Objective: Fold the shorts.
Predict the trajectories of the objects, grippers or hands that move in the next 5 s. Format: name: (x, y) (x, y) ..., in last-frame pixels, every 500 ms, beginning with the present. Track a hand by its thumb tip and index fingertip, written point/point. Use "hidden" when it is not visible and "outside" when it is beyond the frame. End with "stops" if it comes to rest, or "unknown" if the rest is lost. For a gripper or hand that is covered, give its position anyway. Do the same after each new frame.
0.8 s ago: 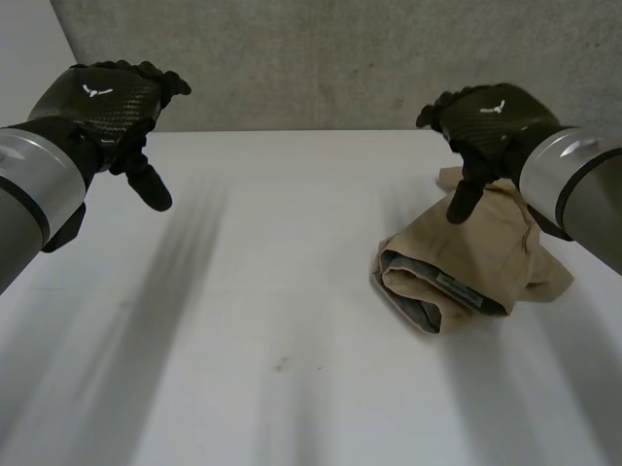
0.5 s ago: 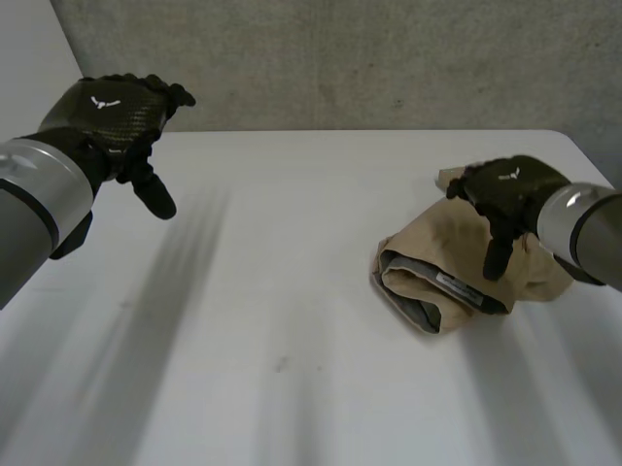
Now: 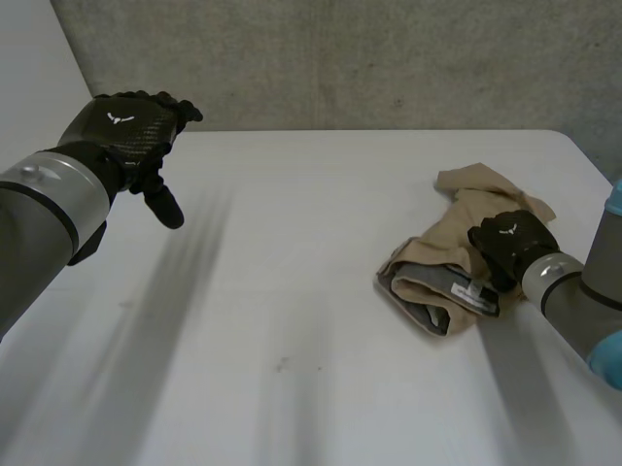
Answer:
khaki shorts: (468, 250) (262, 137) (288, 219) (360, 303) (366, 291) (378, 272) (389, 256) (400, 249) (389, 34) (326, 223) (321, 250)
left robot hand: (176, 223)/(199, 117) outside (19, 75)/(44, 0) (114, 170)/(130, 80) (186, 246)/(194, 150) (199, 267)/(206, 178) (213, 282)/(218, 206) (231, 268)/(234, 236) outside (220, 275)/(224, 249) (189, 327)/(209, 255)
right robot hand: (498, 285)/(473, 241) outside (517, 289)/(493, 217) (454, 255)/(416, 184) (414, 208)/(372, 150) (416, 168)/(386, 127) (418, 136)/(397, 109) (421, 136)/(399, 108) outside (425, 263)/(402, 236) (446, 289)/(432, 262)

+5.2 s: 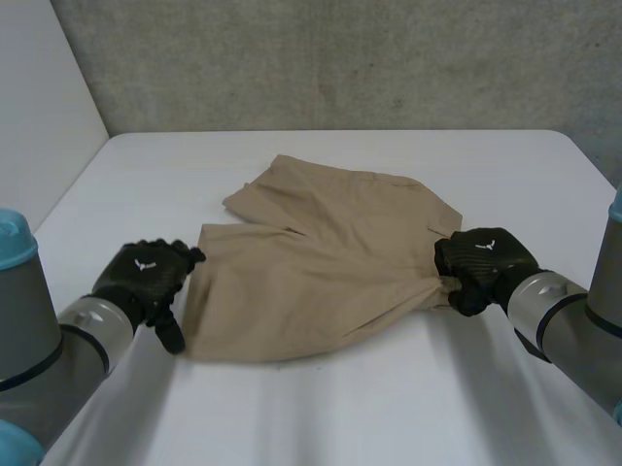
khaki shorts: (319, 260) (321, 263) (321, 263) (326, 255) (323, 289) (321, 295) (328, 277) (329, 274) (329, 274) (336, 274) (362, 266)
left robot hand: (177, 349)/(202, 257) (196, 365)/(221, 288) (198, 371)/(221, 307) (170, 329)/(186, 291) (147, 305)/(159, 277) (196, 233)/(206, 211) (237, 209)/(254, 159) (229, 208)/(251, 120) (211, 296)/(232, 194) (206, 323)/(227, 222) (198, 320)/(217, 219)
right robot hand: (454, 300)/(443, 273) (454, 312)/(443, 284) (454, 312)/(443, 284) (468, 312)/(452, 285) (495, 341)/(467, 310) (484, 296)/(460, 268) (454, 247)/(428, 200) (466, 227)/(447, 162) (452, 319)/(433, 261) (466, 316)/(453, 283) (403, 268)/(378, 240)

